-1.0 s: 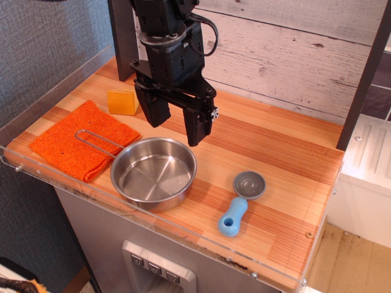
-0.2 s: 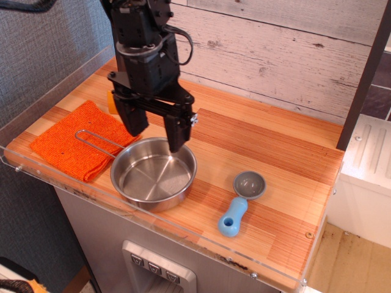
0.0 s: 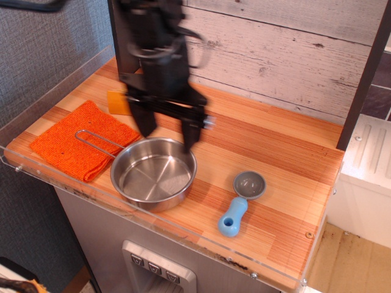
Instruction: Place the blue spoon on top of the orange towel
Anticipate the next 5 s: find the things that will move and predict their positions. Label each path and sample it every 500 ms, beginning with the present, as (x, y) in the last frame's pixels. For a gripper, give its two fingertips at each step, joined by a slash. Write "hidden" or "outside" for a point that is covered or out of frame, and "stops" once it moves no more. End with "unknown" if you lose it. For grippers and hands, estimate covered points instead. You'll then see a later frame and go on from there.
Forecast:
blue spoon with gray bowl: (241, 203) (241, 203) (241, 203) (245, 204) (252, 207) (231, 170) (130, 114) (66, 106) (2, 97) (37, 103) (49, 109)
black robot gripper: (148, 134)/(189, 151) (188, 164)/(234, 187) (206, 196)/(254, 223) (217, 220)/(258, 242) (224, 237)/(252, 253) (204, 201)/(230, 216) (104, 155)/(123, 170) outside outside (18, 125)/(34, 135) (23, 131)/(38, 141)

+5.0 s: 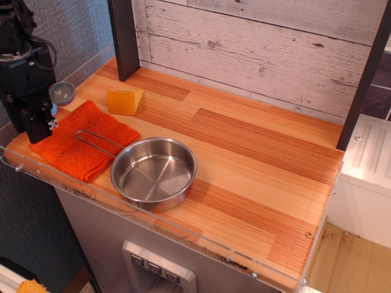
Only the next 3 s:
blue spoon with gray bowl: (49, 109) (61, 110) (60, 127) (59, 131) stops
black robot gripper: (23, 131)/(38, 141) (36, 133)/(51, 143) (30, 136)/(49, 149) (50, 114)/(78, 130) (73, 109)/(109, 123) (122, 112)/(157, 129) (139, 118)/(175, 136)

